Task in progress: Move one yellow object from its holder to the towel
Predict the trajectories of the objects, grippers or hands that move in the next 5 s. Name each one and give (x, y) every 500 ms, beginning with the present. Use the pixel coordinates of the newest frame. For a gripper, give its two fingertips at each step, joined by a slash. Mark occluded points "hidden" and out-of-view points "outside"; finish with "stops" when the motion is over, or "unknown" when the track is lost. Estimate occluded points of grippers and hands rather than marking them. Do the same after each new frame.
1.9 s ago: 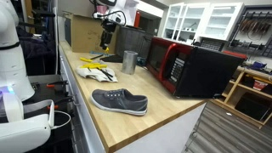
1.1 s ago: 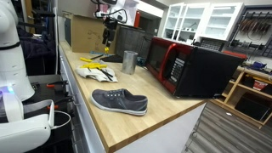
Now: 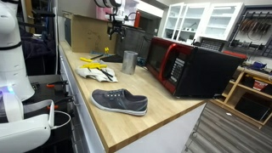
yellow T-handle hex key: (107, 51) (107, 51) (107, 51) (107, 51) (107, 51) (108, 52) (108, 52) (110, 50) (110, 48) (109, 46) (108, 44)
gripper: (121, 42)/(111, 40) (116, 44)/(106, 42) (114, 46)/(104, 44) (114, 48)/(104, 46) (114, 49)/(105, 47) (111, 49)/(108, 48) (110, 49)/(109, 48) (111, 46)/(110, 46) (115, 40)/(114, 40) (118, 38)/(116, 38) (111, 38)/(109, 38)

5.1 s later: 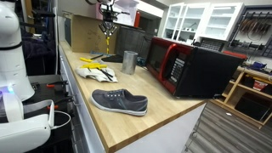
yellow T-handle hex key: (108, 44) (99, 49) (93, 52) (94, 54) (96, 56) (93, 66) (96, 68) stops
gripper: (108, 39)/(107, 39) (100, 45)/(99, 45) (94, 49)/(93, 48) (96, 52)/(95, 51) (97, 52)/(95, 51) (96, 54)/(93, 52) (96, 53)/(84, 48) (98, 47)/(84, 42) (102, 47)/(90, 44) (106, 45)/(96, 42) (109, 44)/(102, 43)

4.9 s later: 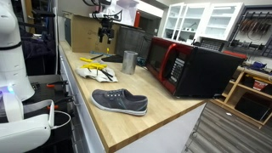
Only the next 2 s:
gripper: (109, 44)/(101, 42) (113, 43)/(109, 42) (116, 41)/(113, 39) stops

